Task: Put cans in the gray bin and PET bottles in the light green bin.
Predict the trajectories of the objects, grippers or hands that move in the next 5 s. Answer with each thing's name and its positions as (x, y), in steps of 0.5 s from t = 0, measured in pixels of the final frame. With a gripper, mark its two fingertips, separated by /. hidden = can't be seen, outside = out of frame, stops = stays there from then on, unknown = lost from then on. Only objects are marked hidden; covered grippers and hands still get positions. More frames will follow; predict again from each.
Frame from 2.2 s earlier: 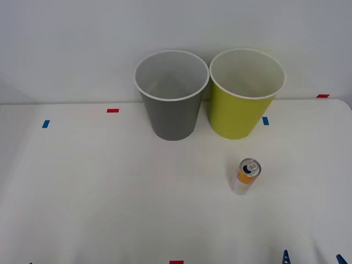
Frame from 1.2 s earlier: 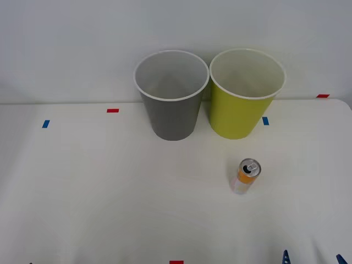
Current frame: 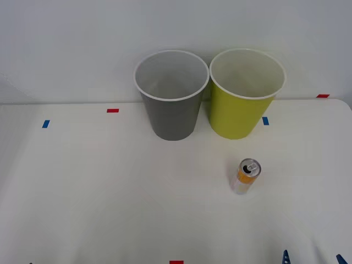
orange and white can: (246, 177) (246, 177) (246, 177) (246, 177) (246, 177) (246, 177) (246, 177) (246, 177) (246, 177) (249, 175) (250, 167)
robot's right gripper: (288, 252)/(336, 256) (288, 252)/(336, 256) (288, 252)/(336, 256) (280, 257)/(328, 258) (254, 225)/(297, 223) (244, 196)/(283, 193) (234, 181)/(271, 178) (232, 167)/(268, 164) (233, 163)/(265, 161) (245, 162)/(249, 162) (246, 156)/(247, 156)

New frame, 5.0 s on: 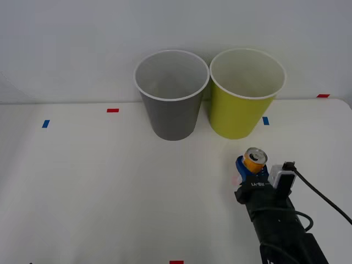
orange and white can: (250, 167) (250, 147) (246, 123) (230, 85) (205, 51) (185, 42) (170, 38) (169, 53) (168, 70) hidden hidden
robot's right gripper: (246, 156)/(247, 156) (246, 142)/(247, 142) (238, 111)/(239, 110) (221, 67)/(223, 67) (195, 37)/(196, 36) (168, 20)/(170, 19) (161, 22)/(162, 22) (159, 25)/(160, 25) (147, 22)/(171, 17) (136, 16)/(175, 7) outside

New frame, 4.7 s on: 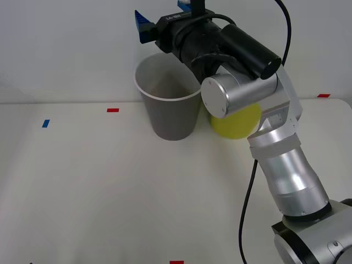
robot's right gripper: (135, 10)/(175, 1) (168, 6)/outside (226, 47)/(272, 35) (254, 103)/(299, 91) (263, 125)/(307, 121) (268, 147)/(310, 143) (282, 193)/(328, 191) (296, 234)/(345, 234) (294, 251)/(343, 252) (294, 258)/(343, 260) (294, 259)/(343, 260)

